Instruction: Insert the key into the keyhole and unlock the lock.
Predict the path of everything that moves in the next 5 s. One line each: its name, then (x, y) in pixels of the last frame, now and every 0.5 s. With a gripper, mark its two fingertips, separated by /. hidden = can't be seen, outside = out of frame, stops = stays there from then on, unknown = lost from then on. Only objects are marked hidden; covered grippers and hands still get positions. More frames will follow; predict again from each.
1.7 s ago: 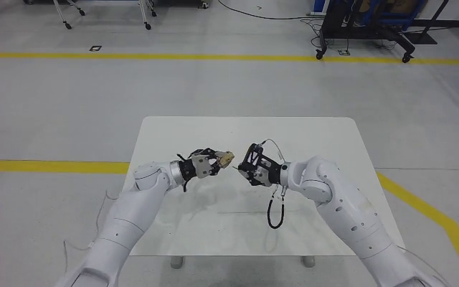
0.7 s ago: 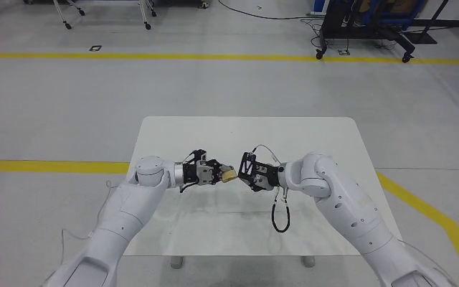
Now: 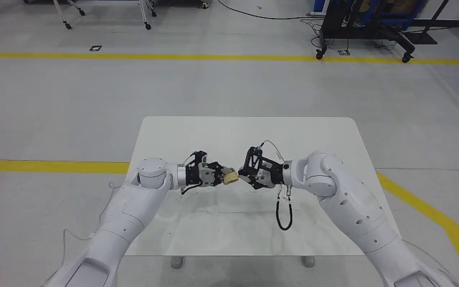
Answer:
brass padlock: (229, 176) (230, 176) (231, 177) (231, 177) (232, 178) (233, 178) (231, 174) (227, 165) (222, 156) (221, 156) (224, 159)
small silver key: (239, 176) (239, 177) (240, 179) (240, 180) (240, 180) (239, 180) (237, 176) (233, 168) (229, 160) (228, 162) (230, 167)
robot's left gripper: (236, 172)/(236, 172) (232, 166)/(232, 165) (235, 175)/(235, 174) (235, 175)/(235, 175) (236, 176)/(236, 176) (238, 177)/(238, 177) (237, 175)/(237, 175) (229, 157)/(229, 156) (223, 151)/(223, 151) (224, 150)/(224, 150) (228, 154)/(228, 154)
robot's right gripper: (238, 176)/(238, 176) (247, 163)/(247, 163) (246, 175)/(246, 175) (242, 181)/(242, 180) (242, 182)/(242, 181) (242, 181)/(242, 180) (242, 189)/(243, 164) (245, 199)/(246, 156) (234, 199)/(236, 172) (232, 180)/(232, 180) (230, 174)/(230, 174)

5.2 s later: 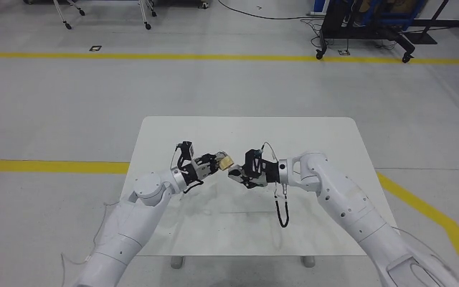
brass padlock: (224, 160) (223, 159) (218, 156) (222, 155) (223, 155) (223, 154) (222, 152) (222, 153) (229, 164) (243, 181) (245, 184)
small silver key: (231, 168) (229, 166) (225, 161) (229, 160) (230, 160) (231, 159) (232, 158) (231, 160) (233, 174) (245, 191) (245, 195)
robot's left gripper: (228, 155)/(228, 155) (226, 154)/(226, 154) (220, 149)/(219, 149) (223, 150)/(223, 150) (223, 150)/(223, 150) (223, 147)/(223, 147) (221, 144)/(221, 144) (221, 146)/(221, 146) (229, 152)/(229, 152) (247, 177)/(247, 177) (226, 168)/(242, 158)
robot's right gripper: (228, 175)/(228, 175) (228, 194)/(229, 161) (230, 187)/(241, 144) (228, 170)/(234, 152) (230, 161)/(230, 161) (232, 161)/(232, 161) (231, 161)/(231, 161) (233, 164)/(235, 159) (259, 172)/(277, 135) (264, 169)/(284, 133) (266, 167)/(287, 130)

